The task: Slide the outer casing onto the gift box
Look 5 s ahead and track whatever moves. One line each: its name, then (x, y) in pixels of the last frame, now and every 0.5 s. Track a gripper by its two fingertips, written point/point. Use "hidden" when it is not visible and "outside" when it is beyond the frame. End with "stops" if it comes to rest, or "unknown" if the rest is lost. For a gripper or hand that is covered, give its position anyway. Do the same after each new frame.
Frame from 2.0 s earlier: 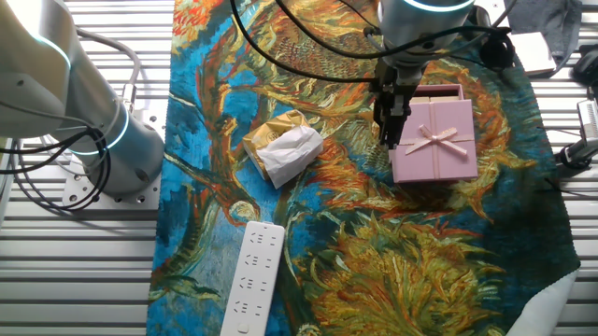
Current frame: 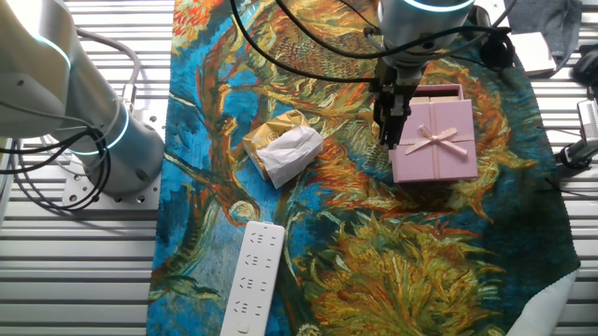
gripper: (380, 94)/(384, 143) (380, 94)/(385, 142) (380, 107)/(382, 135) (380, 120)/(381, 124) stops

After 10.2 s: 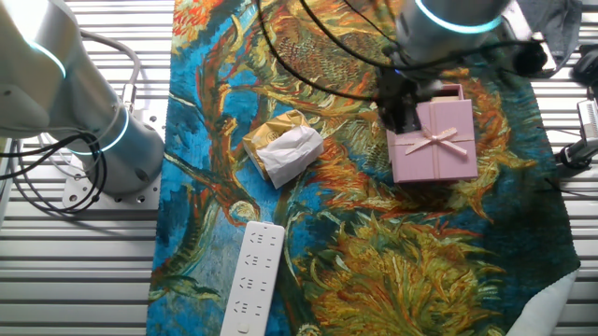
gripper: (383, 124)/(383, 124) (421, 157)/(421, 157) (454, 188)/(454, 188) (465, 190)/(465, 190) (463, 187)/(463, 187) (463, 187)/(463, 187) (462, 187)/(462, 187) (462, 188)/(462, 188) (466, 194)/(466, 194) (467, 202)/(467, 202) (455, 199)/(455, 199)

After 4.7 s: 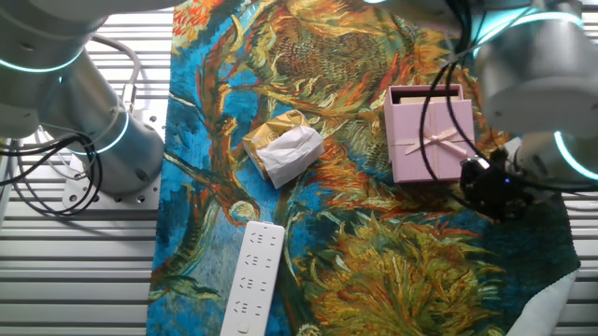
pink outer casing with ribbon bow: (433, 141) (433, 141) (433, 141) (433, 141) (433, 141) (432, 138) (430, 128) (429, 120) (426, 116) stops
gripper: (461, 201)/(461, 201) (451, 197)/(451, 197) (447, 192)/(447, 192) (445, 190)/(445, 190) (444, 187)/(444, 187) (442, 183)/(442, 183) (442, 172)/(442, 172) (442, 163)/(442, 163) (441, 153)/(441, 153) stops

